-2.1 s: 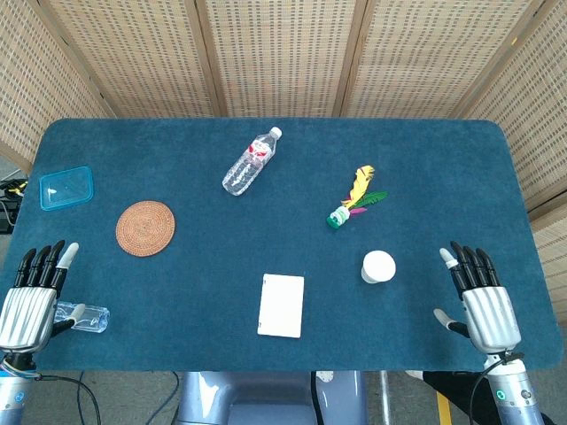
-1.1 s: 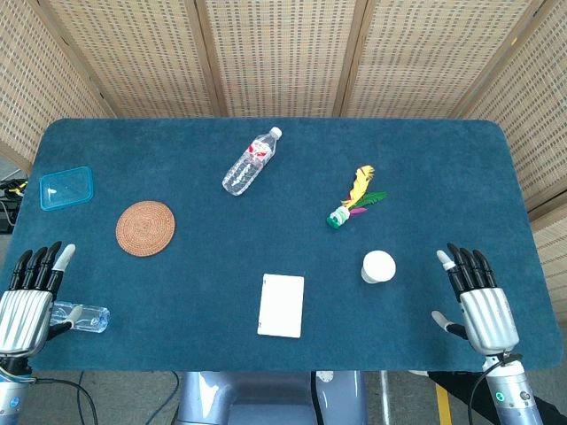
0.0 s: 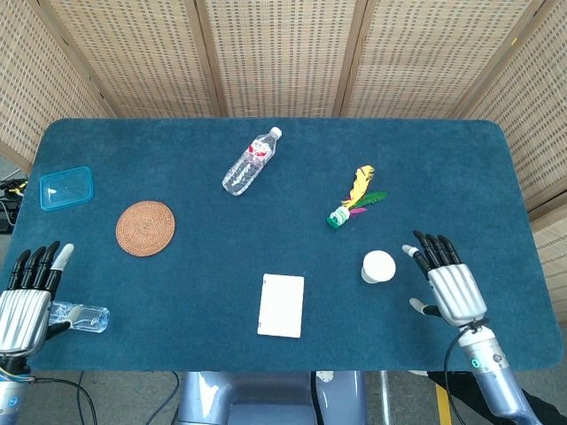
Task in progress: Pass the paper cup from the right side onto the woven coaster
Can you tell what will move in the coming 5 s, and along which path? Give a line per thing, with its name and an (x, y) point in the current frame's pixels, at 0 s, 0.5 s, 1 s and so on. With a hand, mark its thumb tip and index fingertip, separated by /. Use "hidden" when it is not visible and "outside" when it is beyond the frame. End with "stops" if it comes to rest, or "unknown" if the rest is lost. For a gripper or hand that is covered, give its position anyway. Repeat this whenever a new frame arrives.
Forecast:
white paper cup: (378, 267) (378, 267) (378, 267) (378, 267) (377, 271) (370, 274) (355, 267) (311, 260) (271, 251) (244, 251) (236, 250)
right robot hand: (411, 300)/(404, 247) (399, 293)/(389, 241) (388, 289)/(376, 239) (389, 290)/(377, 243) (384, 290)/(374, 250) (379, 290)/(368, 250) (365, 282)/(352, 242) (325, 274)/(308, 235) (286, 265)/(267, 226) (260, 263)/(240, 226) (253, 263)/(232, 224)

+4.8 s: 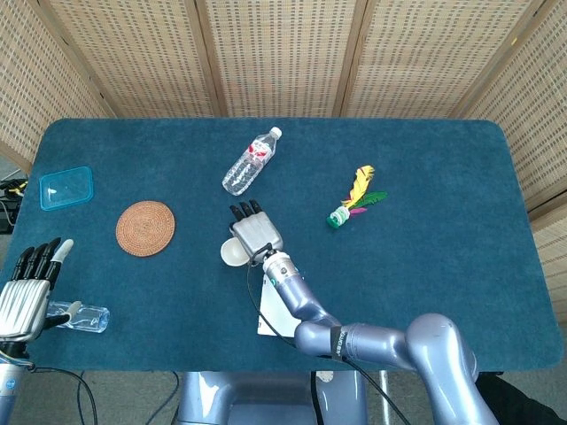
left robot hand: (79, 303)/(71, 241) (80, 303)/(72, 241) (81, 303)/(73, 240) (82, 303)/(75, 240) (93, 301)/(91, 239) (134, 272)/(150, 211) (167, 256)/(197, 201) (200, 258)/(235, 210) (220, 262)/(255, 217) (221, 263)/(250, 224) (216, 261)/(241, 226)
right robot hand: (252, 263)/(231, 228) (256, 262)/(233, 219) (288, 258)/(267, 207) (364, 270)/(356, 211) (421, 292)/(426, 232) (435, 297)/(447, 236) (441, 293)/(456, 233) (449, 290)/(469, 230) (454, 288)/(478, 229) stops

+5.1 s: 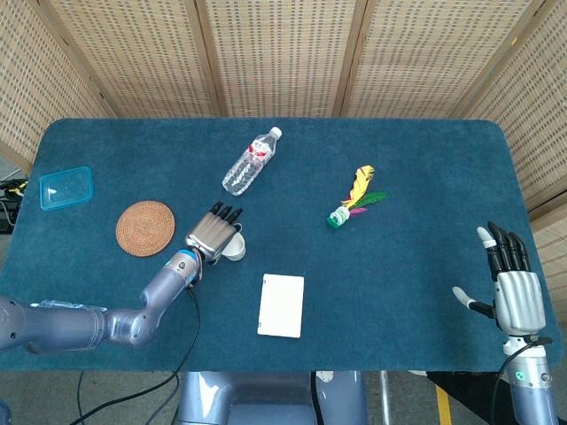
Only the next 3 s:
white paper cup: (230, 243) (183, 216) (126, 212) (132, 219) stops
left robot hand: (215, 260)/(240, 226) (168, 233)/(187, 196) (112, 230)/(125, 190) (120, 236)/(133, 195) (125, 237)/(140, 188) (130, 238)/(139, 182) (131, 259)/(135, 198)
right robot hand: (455, 289)/(479, 228) (454, 289)/(478, 229) (447, 291)/(468, 231) (450, 290)/(471, 231) (452, 290)/(474, 230) (448, 291)/(468, 231) (440, 296)/(456, 235)

